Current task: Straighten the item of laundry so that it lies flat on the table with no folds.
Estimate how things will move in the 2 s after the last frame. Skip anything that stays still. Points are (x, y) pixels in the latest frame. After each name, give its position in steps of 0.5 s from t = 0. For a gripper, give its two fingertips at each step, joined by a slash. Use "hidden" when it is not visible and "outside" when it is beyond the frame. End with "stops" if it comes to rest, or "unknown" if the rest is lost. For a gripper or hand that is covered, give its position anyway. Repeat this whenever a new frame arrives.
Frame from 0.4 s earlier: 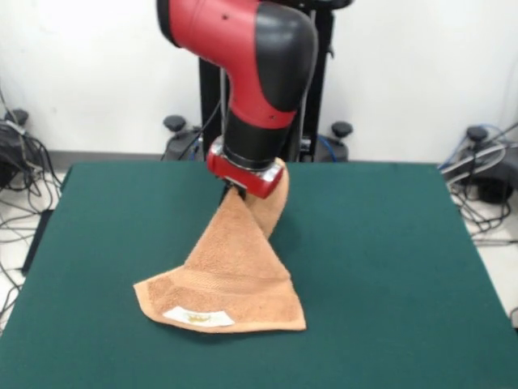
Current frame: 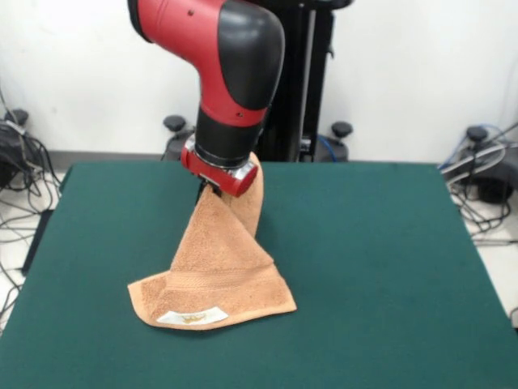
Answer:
gripper: (208, 213)/(207, 213) (207, 213)/(207, 213) (208, 213)/(208, 213) (209, 214)/(206, 212) (218, 219)/(196, 206)

